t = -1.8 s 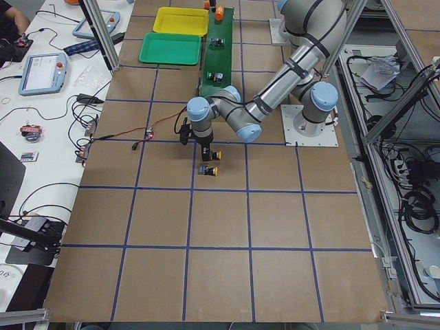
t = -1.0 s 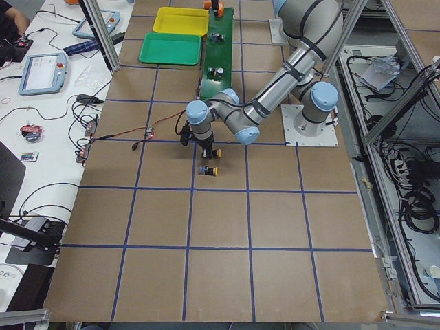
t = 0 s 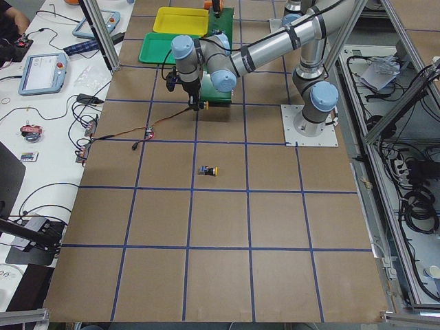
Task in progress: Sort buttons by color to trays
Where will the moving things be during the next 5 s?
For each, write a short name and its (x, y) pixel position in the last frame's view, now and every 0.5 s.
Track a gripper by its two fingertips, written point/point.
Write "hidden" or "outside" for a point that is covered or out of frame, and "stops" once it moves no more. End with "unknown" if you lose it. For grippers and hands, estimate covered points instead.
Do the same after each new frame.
yellow push button: (199, 105) (204, 95) (209, 85) (210, 85) (211, 85) (211, 84) (212, 80) (212, 77) (212, 74) (212, 73) hidden
yellow push button: (208, 171) (208, 171) (208, 171) (208, 171) (208, 171) (208, 171) (208, 171) (208, 171) (209, 171) (209, 162) (206, 139)
green push button: (218, 33) hidden hidden hidden hidden (219, 23) (216, 22) (198, 23) (181, 33) (170, 44) (170, 44)
robot's left gripper: (198, 105)/(198, 99) (206, 88)/(207, 82) (209, 90)/(211, 84) (209, 92)/(210, 85) (202, 92)/(205, 79) (196, 117)/(197, 102) (199, 156)/(201, 138) (198, 173)/(201, 156) (199, 176)/(201, 162) (203, 169)/(204, 163) (197, 144)/(198, 139)
robot's right gripper: (218, 20)/(219, 14) (218, 20)/(219, 15) (218, 20)/(219, 15) (218, 23)/(219, 17) (217, 24)/(218, 19) (217, 25)/(219, 19) (217, 23)/(218, 21) (203, 18)/(203, 16) (179, 32)/(179, 29) (179, 30)/(179, 24) (199, 21)/(199, 14)

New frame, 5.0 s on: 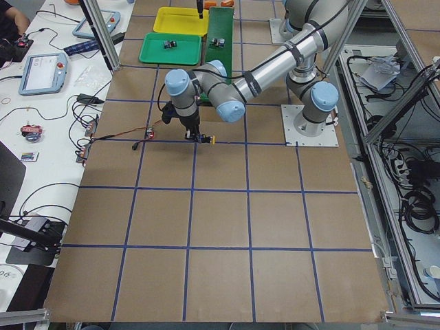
yellow push button: (206, 139) (209, 119) (212, 98) (213, 89) (212, 90) (212, 88) (212, 86) (212, 84) (212, 81) (212, 78) (213, 75)
robot's left gripper: (197, 144)/(198, 138) (198, 104)/(199, 99) (205, 92)/(206, 88) (205, 90)/(206, 86) (204, 91)/(205, 86) (204, 92)/(206, 79) (200, 80)/(202, 66) (210, 68)/(210, 54) (219, 66)/(219, 53) stops
robot's right gripper: (199, 21)/(200, 13) (211, 21)/(211, 15) (215, 24)/(215, 18) stops

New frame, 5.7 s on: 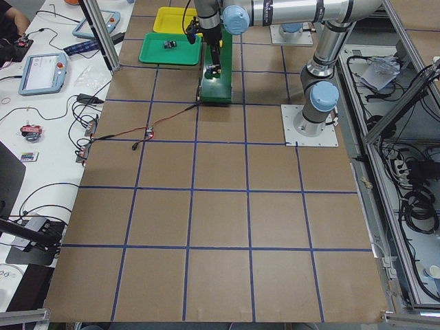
yellow push button: (213, 72) (213, 69) (213, 66) (213, 63) (214, 60) (214, 57) (214, 55) (214, 52) (214, 50) (215, 47) (215, 45)
robot's left gripper: (219, 70)/(219, 56) (221, 72)/(221, 59) (221, 73)/(221, 59) (222, 70)/(221, 57) (221, 70)/(221, 56) (222, 71)/(221, 58) (221, 72)/(221, 59) (221, 70)/(221, 56) (223, 69)/(223, 56) (222, 65)/(223, 52) (217, 61)/(218, 47)
robot's right gripper: (219, 22)/(220, 20) (206, 15)/(206, 12) (186, 31)/(187, 28) (184, 32)/(187, 25) (185, 18)/(188, 12) (199, 9)/(201, 2) (214, 13)/(216, 7) (216, 18)/(218, 13) (214, 21)/(217, 15) stops

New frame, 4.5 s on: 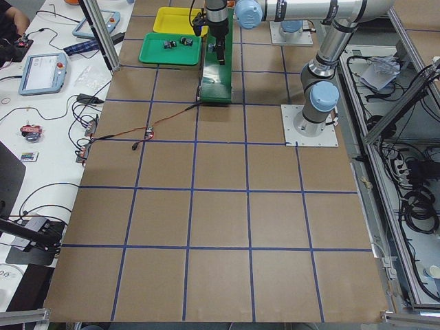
yellow push button: (214, 47) (215, 45) (215, 43) (215, 41) (216, 39) (216, 36) (216, 34) (217, 32) (217, 30) hidden hidden
robot's right gripper: (214, 21)/(217, 16) (213, 23)/(217, 17) (214, 24)/(217, 20) (213, 18)/(214, 15) (194, 13)/(196, 10) (188, 16)/(190, 11) (202, 16)/(205, 9) (213, 19)/(216, 14) (214, 21)/(217, 17) stops

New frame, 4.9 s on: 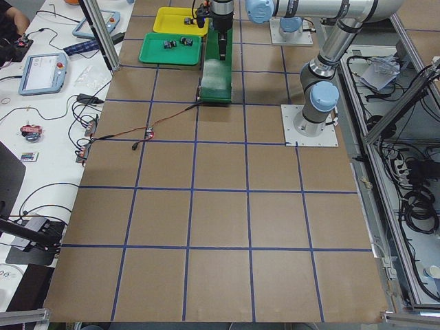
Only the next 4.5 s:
robot's left gripper: (223, 61)/(223, 47) (223, 62)/(223, 48) (224, 64)/(224, 50) (227, 67)/(227, 53) (228, 66)/(228, 52) (227, 66)/(227, 52) (227, 63)/(227, 50) (228, 60)/(228, 47) (231, 56)/(231, 42) (234, 55)/(234, 41)
robot's right gripper: (215, 21)/(218, 17) (216, 22)/(218, 18) (216, 23)/(218, 19) (217, 23)/(218, 21) (198, 11)/(199, 9) (187, 15)/(189, 11) (197, 4)/outside outside outside outside

